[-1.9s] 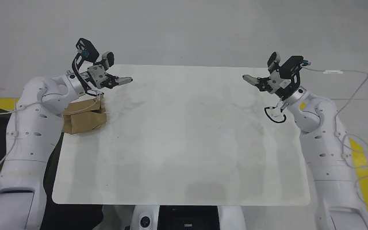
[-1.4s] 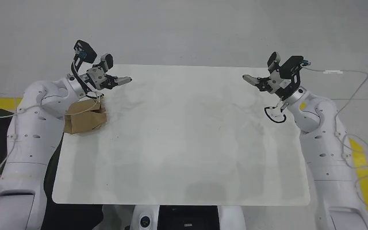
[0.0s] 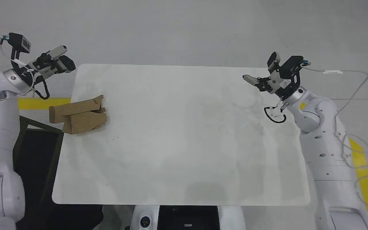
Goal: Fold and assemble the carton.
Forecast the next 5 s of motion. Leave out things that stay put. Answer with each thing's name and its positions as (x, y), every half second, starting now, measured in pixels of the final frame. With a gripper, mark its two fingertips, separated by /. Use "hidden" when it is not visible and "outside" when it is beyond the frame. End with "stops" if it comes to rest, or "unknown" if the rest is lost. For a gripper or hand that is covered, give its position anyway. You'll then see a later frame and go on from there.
brown cardboard carton: (81, 114) (81, 114) (81, 114) (81, 114) (82, 114) (81, 108) (78, 77) (83, 55) (125, 68) (167, 82) (173, 95)
robot's left gripper: (72, 62)/(63, 47) (54, 74)/(52, 58) (36, 96)/(42, 77) (39, 117)/(54, 100) (47, 119)/(61, 104) (57, 105)/(58, 105) (46, 77)/(46, 77) (49, 35)/(49, 35) (107, 35)/(107, 35) (147, 54)/(147, 54) (162, 71)/(162, 71)

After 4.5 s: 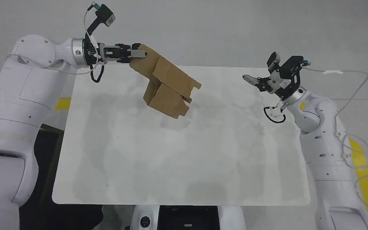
brown cardboard carton: (167, 82) (173, 95) (178, 105) (179, 105) (181, 114) (183, 122) (183, 124) (183, 126) (182, 117) (187, 93) (191, 72)
robot's left gripper: (147, 54)/(147, 54) (162, 71)/(162, 71) (162, 79)/(162, 79) (165, 81)/(165, 81) (170, 91)/(170, 91) (172, 96)/(172, 96) (172, 98)/(172, 98) (171, 99)/(171, 99) (167, 83)/(165, 89) (158, 74)/(149, 78) (162, 84)/(155, 88)
robot's right gripper: (243, 78)/(268, 55) (243, 78)/(268, 55) (243, 78)/(268, 55) (222, 90)/(233, 67) (203, 105)/(205, 85) (189, 119)/(189, 98) (180, 118)/(179, 110) (178, 117)/(178, 116) (178, 109)/(178, 108) (192, 78)/(192, 78) (203, 61)/(202, 61)

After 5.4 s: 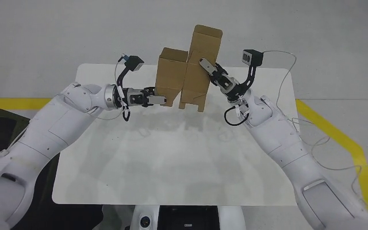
brown cardboard carton: (189, 70) (188, 70) (188, 70) (187, 88) (186, 109) (185, 122) (186, 124) (188, 123) (196, 102) (192, 89) (188, 85)
robot's left gripper: (168, 93)/(164, 101) (171, 96)/(170, 98) (169, 95)/(169, 95) (167, 105)/(167, 105) (165, 121)/(165, 121) (163, 131)/(163, 131) (164, 135)/(164, 135) (165, 132)/(165, 132) (160, 106)/(158, 102) (158, 94)/(150, 84) (160, 89)/(147, 75)
robot's right gripper: (201, 59)/(201, 59) (200, 60)/(200, 60) (205, 66)/(199, 59) (214, 84)/(207, 72) (211, 104)/(207, 97) (216, 113)/(213, 107) (208, 118)/(206, 114) (204, 116)/(204, 116) (215, 98)/(214, 98) (209, 86)/(209, 86) (204, 84)/(204, 84)

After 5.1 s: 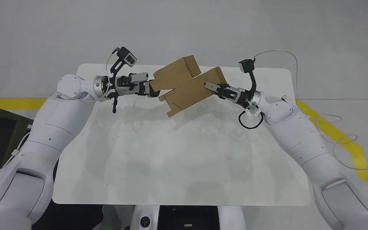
brown cardboard carton: (187, 85) (186, 86) (184, 87) (183, 88) (182, 88) (181, 88) (177, 86) (173, 85) (171, 92) (174, 105) (175, 108)
robot's left gripper: (160, 89)/(146, 76) (159, 89)/(143, 75) (158, 84)/(147, 73) (158, 84)/(151, 74) (160, 85)/(157, 78) (160, 86)/(160, 82) (160, 83)/(160, 83) (159, 79)/(159, 79) (163, 90)/(163, 90) (167, 102)/(167, 102) (168, 106)/(168, 106)
robot's right gripper: (205, 83)/(205, 83) (203, 84)/(203, 84) (200, 85)/(200, 85) (199, 85)/(199, 85) (198, 86)/(198, 86) (197, 86)/(197, 86) (197, 86)/(197, 86) (213, 89)/(214, 84) (205, 98)/(200, 91) (195, 102)/(193, 97) (187, 105)/(186, 101)

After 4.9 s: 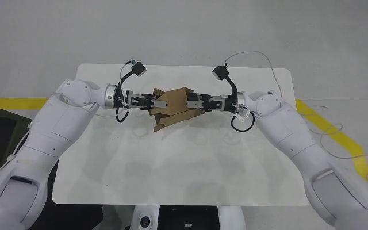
brown cardboard carton: (175, 108) (175, 110) (178, 111) (181, 112) (182, 112) (185, 108) (183, 107) (180, 107) (175, 108) (182, 105) (182, 105)
robot's left gripper: (167, 105)/(167, 105) (168, 108)/(168, 108) (167, 109)/(167, 109) (167, 111)/(167, 111) (167, 111)/(168, 113) (163, 108)/(160, 111) (163, 110)/(154, 110) (165, 111)/(158, 112) (165, 108)/(158, 109) (158, 101)/(152, 99) (157, 99)/(150, 97)
robot's right gripper: (188, 104)/(187, 100) (182, 106)/(182, 103) (180, 107)/(179, 105) (177, 110)/(177, 108) (177, 109)/(177, 109) (178, 104)/(178, 104) (178, 102)/(178, 102) (169, 105)/(169, 105) (167, 105)/(167, 104) (176, 101)/(176, 101) (177, 102)/(177, 102)

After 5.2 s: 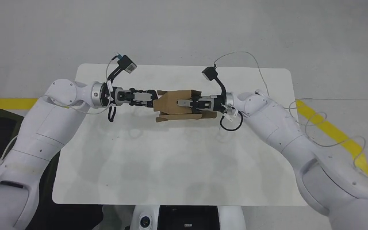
brown cardboard carton: (182, 106) (182, 110) (181, 114) (180, 117) (181, 113) (182, 101) (181, 93) (180, 87) (180, 84) (182, 95) (184, 107)
robot's left gripper: (157, 99)/(150, 97) (157, 99)/(150, 97) (160, 103)/(155, 102) (163, 104)/(154, 103) (160, 99)/(151, 98) (164, 104)/(155, 105) (167, 109)/(159, 110) (169, 111)/(160, 112) (168, 108)/(159, 110) (154, 95)/(144, 94) (144, 97)/(146, 100)
robot's right gripper: (177, 102)/(177, 102) (177, 102)/(177, 102) (175, 107)/(175, 107) (174, 116)/(174, 116) (177, 109)/(177, 109) (179, 96)/(179, 96) (179, 88)/(179, 88) (176, 87)/(176, 87) (173, 90)/(173, 90) (181, 102)/(181, 102) (183, 110)/(183, 110)

